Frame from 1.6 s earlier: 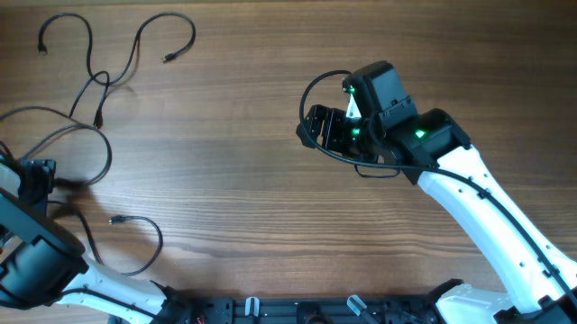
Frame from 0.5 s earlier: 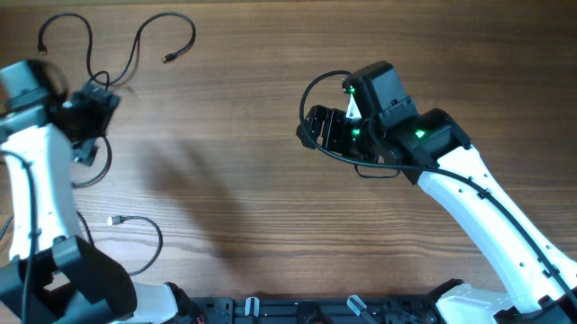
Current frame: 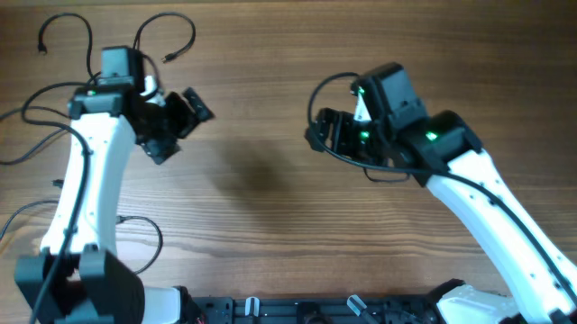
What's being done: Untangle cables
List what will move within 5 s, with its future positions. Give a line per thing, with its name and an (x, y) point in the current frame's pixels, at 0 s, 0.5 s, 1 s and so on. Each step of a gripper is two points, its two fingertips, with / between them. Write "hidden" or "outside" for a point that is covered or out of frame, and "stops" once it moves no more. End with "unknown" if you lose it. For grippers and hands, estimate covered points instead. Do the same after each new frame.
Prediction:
robot's left gripper: (181, 146)/(213, 116) (203, 166)/(250, 151) (167, 214)/(215, 201) (165, 222)/(212, 210) stops
robot's right gripper: (309, 135)/(351, 147) (353, 158)/(401, 170) (363, 177)/(409, 188) (350, 166)/(396, 177) (341, 182)/(387, 191) (347, 170)/(393, 179) (396, 162)/(438, 165) (413, 167)/(457, 164) (423, 161)/(468, 160) (412, 167)/(462, 162) (415, 167)/(467, 162)

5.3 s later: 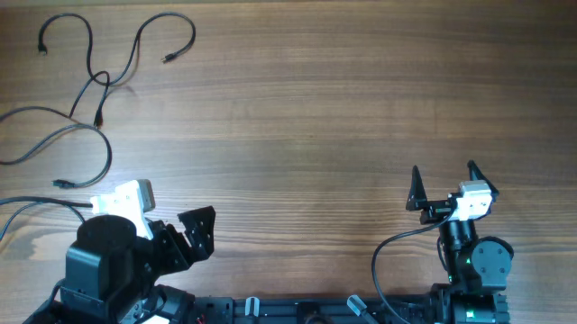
robot's left gripper: (165, 222)/(212, 209) (165, 222)/(212, 210) (150, 214)/(195, 199) (152, 214)/(198, 205) (169, 184)/(212, 185) (177, 174)/(218, 177) (172, 172)/(212, 172) (154, 172)/(200, 170) stops

